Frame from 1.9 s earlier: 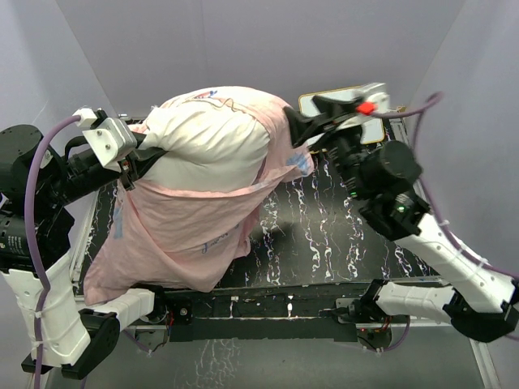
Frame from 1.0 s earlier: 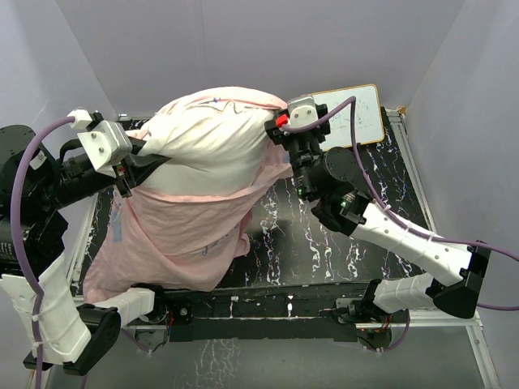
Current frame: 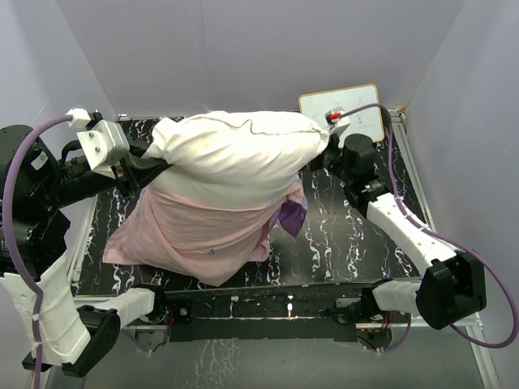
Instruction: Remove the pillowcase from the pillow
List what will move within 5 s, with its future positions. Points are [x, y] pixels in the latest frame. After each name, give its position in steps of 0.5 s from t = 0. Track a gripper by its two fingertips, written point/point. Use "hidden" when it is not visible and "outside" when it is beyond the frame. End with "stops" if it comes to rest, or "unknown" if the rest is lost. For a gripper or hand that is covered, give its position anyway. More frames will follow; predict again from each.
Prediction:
white pillow: [219, 186] [210, 176] [212, 175] [214, 187] [213, 191] [209, 193] [225, 185] [238, 181] [243, 177] [252, 167] [267, 163]
pink pillowcase: [200, 227] [199, 222] [203, 220] [203, 225] [199, 227] [199, 226] [201, 212] [208, 204] [208, 201] [200, 199] [213, 180]
robot's left gripper: [174, 151]/[177, 155] [168, 140]/[171, 145] [182, 133]/[185, 137] [186, 141]/[188, 145] [184, 145]/[186, 149] [181, 142]/[183, 146] [167, 124]/[189, 155] [175, 160]/[195, 179] [170, 163]/[171, 163] [137, 160]/[138, 161] [110, 165]/[138, 178]
robot's right gripper: [289, 150]/[303, 146] [319, 98]/[345, 85] [259, 86]/[278, 47] [215, 146]/[215, 105] [214, 167]/[210, 126] [188, 183]/[198, 142] [238, 145]/[240, 140] [276, 147]/[278, 142] [284, 145]/[287, 141] [301, 133]/[305, 130] [331, 129]/[335, 129]

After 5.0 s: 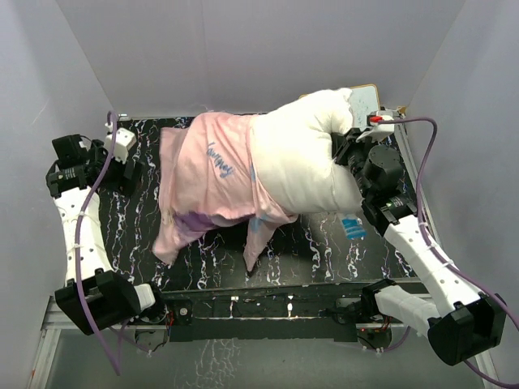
white pillow: [267, 163] [266, 165] [257, 168] [270, 159] [272, 156] [270, 158] [284, 156] [276, 163] [275, 184] [278, 176] [278, 171]
pink pillowcase: [213, 180] [210, 176] [201, 177] [194, 177] [182, 179] [176, 183] [201, 198] [208, 213] [217, 240] stops
robot's left gripper: [114, 170]/[142, 183] [138, 191]/[159, 205] [152, 189]/[167, 197] [139, 196]/[139, 196] [111, 201]/[111, 201] [103, 214]/[104, 214] [97, 220]/[116, 228] [125, 158]/[142, 176] [175, 187]/[179, 211] [177, 210]/[176, 236] [184, 205]/[187, 230]
robot's right gripper: [332, 134]/[336, 134] [329, 148]/[333, 148] [316, 153]/[320, 152] [331, 131]/[335, 131] [339, 106]/[343, 107] [345, 107]/[348, 108] [346, 90]/[349, 91] [310, 88]/[310, 84] [319, 123]/[318, 117] [318, 109]/[319, 102] [316, 111]/[317, 105]

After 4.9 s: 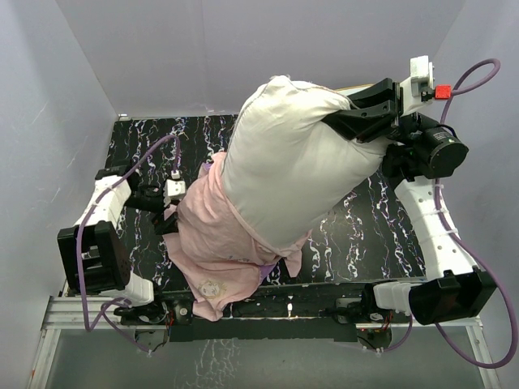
white pillow: [277, 173] [281, 158] [276, 149] [288, 141] [373, 111] [378, 112] [333, 114] [322, 145] [274, 184] stops
pink pillowcase: [221, 238] [221, 230] [194, 211] [180, 205] [183, 207] [167, 186] [183, 177] [190, 188] [152, 173] [141, 162] [139, 160]
robot's left gripper: [181, 205]/[183, 231] [181, 203]/[181, 204] [140, 180]/[141, 181] [117, 201]/[117, 202] [102, 202]/[103, 203] [99, 144]/[100, 144] [167, 133]/[187, 149] [144, 143]/[169, 159] [131, 153]/[159, 160] [152, 196]/[177, 197] [160, 201]/[183, 202]
robot's right gripper: [317, 110]/[317, 104] [320, 87]/[322, 82] [330, 75]/[333, 73] [391, 58]/[396, 58] [453, 49]/[459, 51] [429, 43]/[434, 45] [395, 35]/[399, 37] [382, 105]/[385, 107] [351, 184]/[367, 194] [371, 184]/[397, 201] [369, 192]/[394, 207]

